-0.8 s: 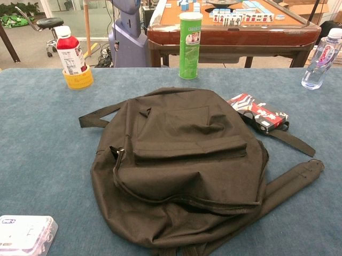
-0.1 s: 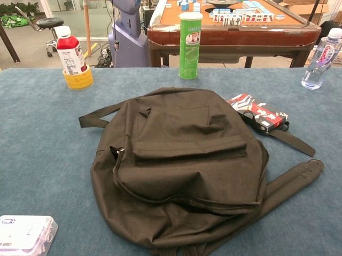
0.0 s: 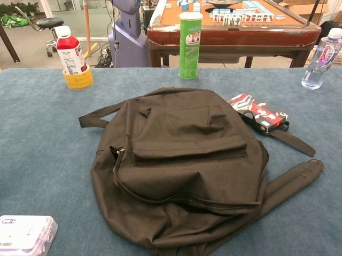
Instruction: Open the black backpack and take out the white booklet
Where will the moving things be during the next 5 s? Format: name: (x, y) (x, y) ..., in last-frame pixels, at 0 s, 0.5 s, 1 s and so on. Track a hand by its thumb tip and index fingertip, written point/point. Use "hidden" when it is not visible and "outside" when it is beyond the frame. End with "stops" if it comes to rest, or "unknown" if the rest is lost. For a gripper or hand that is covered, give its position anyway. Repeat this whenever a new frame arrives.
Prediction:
black backpack: (183, 168) (183, 168) (183, 168) (183, 168) (183, 168) (183, 165) (183, 158) (183, 158) (183, 156) (183, 155) (182, 151)
left robot hand: outside (53, 161)/(87, 124) (119, 190)/(148, 159) (128, 185)/(150, 160) (136, 168)/(152, 151) (140, 121)/(151, 114) (134, 96)/(146, 94) (134, 98)/(145, 97) (131, 98)/(141, 97) (129, 98)/(139, 95) (124, 92)/(132, 91)
right robot hand: outside outside outside outside outside outside outside (232, 200)/(212, 179) (228, 206)/(208, 182) (227, 206)/(207, 187) (209, 206)/(189, 184)

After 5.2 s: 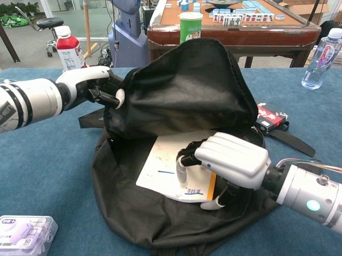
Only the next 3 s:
black backpack: (182, 149) (181, 146) (181, 148) (181, 149) (182, 155) (182, 164) (182, 168)
white booklet with yellow stripe: (181, 163) (175, 155) (176, 134) (240, 34) (284, 19) (244, 60) (223, 94)
left robot hand: (121, 90)/(130, 90) (115, 85)/(125, 84) (110, 90)/(120, 89) (110, 94)/(119, 93) (113, 103)/(122, 100) (111, 113)/(119, 105) (105, 109)/(114, 99)
right robot hand: (201, 206)/(182, 183) (187, 181)/(189, 175) (200, 135)/(204, 127) outside outside (246, 30)/(238, 9) (222, 73)/(199, 23)

